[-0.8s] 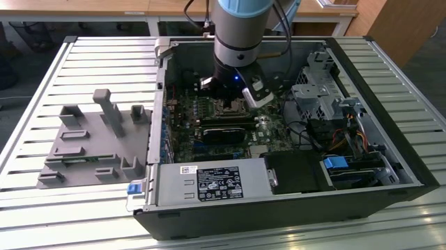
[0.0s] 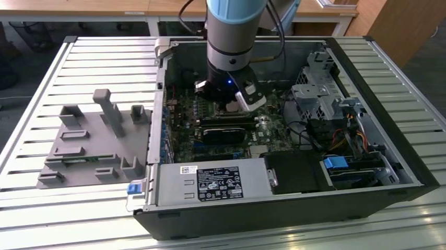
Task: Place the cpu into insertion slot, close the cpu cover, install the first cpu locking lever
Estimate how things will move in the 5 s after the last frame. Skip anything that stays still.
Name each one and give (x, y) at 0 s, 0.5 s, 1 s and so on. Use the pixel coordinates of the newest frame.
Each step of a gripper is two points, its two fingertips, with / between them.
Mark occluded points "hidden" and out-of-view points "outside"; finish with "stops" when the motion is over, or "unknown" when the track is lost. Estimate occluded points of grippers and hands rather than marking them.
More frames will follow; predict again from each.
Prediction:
gripper: (222, 112)/(222, 112) (221, 114)/(221, 114) (220, 116)/(220, 116) (220, 117)/(220, 117) (219, 118)/(219, 118) (218, 119)/(217, 119) (217, 120)/(216, 120) stops

